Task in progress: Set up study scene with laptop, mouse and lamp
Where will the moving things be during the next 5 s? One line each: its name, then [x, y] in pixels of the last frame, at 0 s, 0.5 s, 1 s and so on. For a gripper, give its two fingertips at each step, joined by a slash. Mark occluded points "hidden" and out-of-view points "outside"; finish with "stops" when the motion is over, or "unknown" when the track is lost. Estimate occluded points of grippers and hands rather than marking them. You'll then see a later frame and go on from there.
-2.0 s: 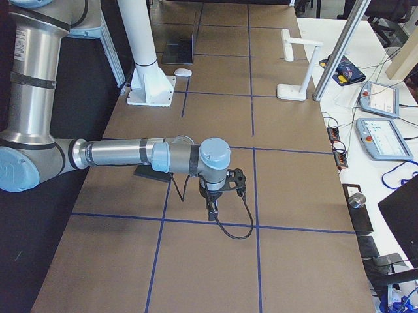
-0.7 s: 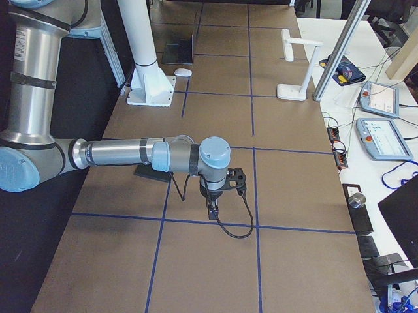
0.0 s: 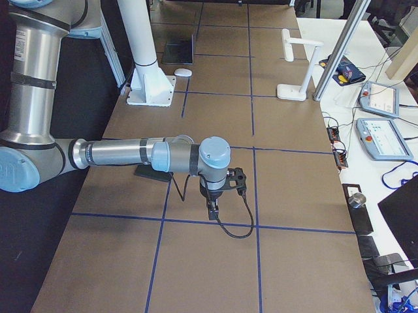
grey laptop: [181, 51] [181, 51] [181, 51] [181, 51] [181, 51] [182, 50] [189, 48] [197, 46] [215, 56] [233, 65] [247, 72]
robot's left gripper: [244, 3]/[239, 9] [234, 16]/[225, 19] [212, 21]/[200, 21] [203, 26]/[190, 24] [202, 29]/[190, 27] [198, 31]/[194, 30] [201, 28]/[200, 27] [211, 23]/[210, 23] [229, 28]/[228, 28] [250, 42]/[249, 42] [265, 52]/[264, 52]

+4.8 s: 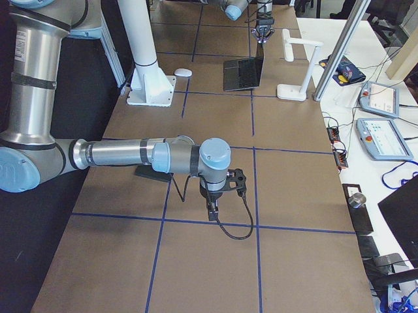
robot's left gripper: [261, 49]/[260, 49] [268, 53]/[267, 53] [269, 53]/[265, 54] [275, 46]/[264, 47] [269, 31]/[257, 32] [262, 18]/[252, 20] [251, 11]/[245, 14] [247, 10]/[242, 13] stops
robot's right gripper: [208, 194]/[211, 217] [208, 194]/[211, 217] [208, 194]/[211, 217] [208, 194]/[211, 217] [208, 194]/[211, 217] [210, 190]/[213, 212] [209, 170]/[209, 190] [192, 162]/[189, 181] [181, 160]/[176, 178] [174, 162]/[168, 178] [168, 169]/[163, 185]

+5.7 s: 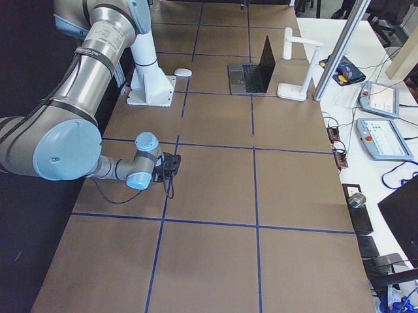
black mouse pad: [152, 171] [163, 162] [174, 153] [190, 141] [219, 122] [247, 104] [249, 105] stops
robot's left gripper: [246, 8]/[241, 12] [246, 8]/[241, 12] [246, 8]/[241, 12] [246, 8]/[241, 12] [247, 9]/[242, 12] [247, 9]/[242, 12] [247, 9]/[242, 12] [248, 10]/[243, 14] [240, 21]/[234, 25] [221, 32]/[215, 38] [203, 50]/[196, 56]
robot's right gripper: [166, 174]/[164, 180] [167, 170]/[167, 170] [183, 155]/[183, 156] [209, 142]/[209, 142] [238, 121]/[238, 121] [257, 109]/[257, 109] [261, 105]/[260, 106] [263, 105]/[261, 115] [262, 117]/[263, 130] [249, 148]/[255, 164] [218, 184]/[225, 204]

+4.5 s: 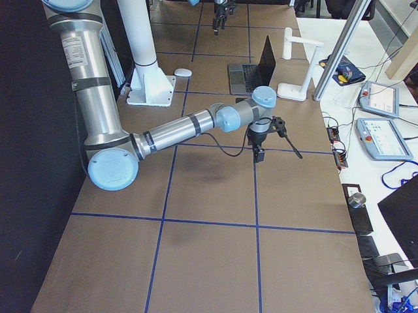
white computer mouse: [183, 72] [183, 72] [183, 72] [183, 72] [183, 72] [183, 72] [183, 72] [186, 71] [193, 70] [203, 70] [214, 73]
robot's left gripper: [221, 32]/[215, 38] [203, 50]/[196, 56] [183, 61]/[177, 68] [181, 66]/[175, 73] [181, 68]/[175, 75] [180, 70]/[176, 75] [181, 70]/[176, 75] [183, 70]/[179, 75] [189, 68]/[185, 73] [197, 68]/[194, 73] [208, 72]/[206, 77]
robot's right gripper: [249, 148]/[255, 164] [218, 184]/[225, 204] [208, 194]/[214, 216] stops

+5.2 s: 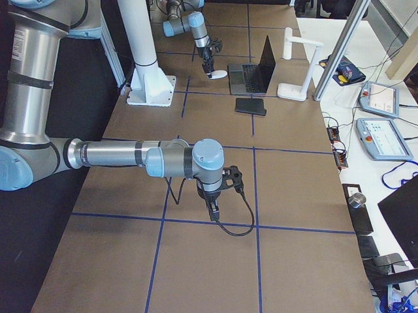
white computer mouse: [218, 74] [233, 84] [247, 94] [256, 102] [255, 104] stops
robot's left gripper: [213, 75]/[211, 80] [231, 88]/[230, 94] [246, 98]/[245, 104] [250, 101]/[250, 108] [251, 98]/[249, 108] [245, 92]/[244, 100] [233, 67]/[230, 75] [236, 40]/[232, 47] [241, 12]/[238, 19] outside/[231, 4] outside
robot's right gripper: [207, 195]/[213, 217] [207, 195]/[213, 217] [207, 195]/[213, 217] [207, 195]/[212, 217] [207, 195]/[213, 217] [208, 195]/[212, 217] [208, 195]/[212, 217] [207, 197]/[210, 219] [202, 195]/[204, 218] stops

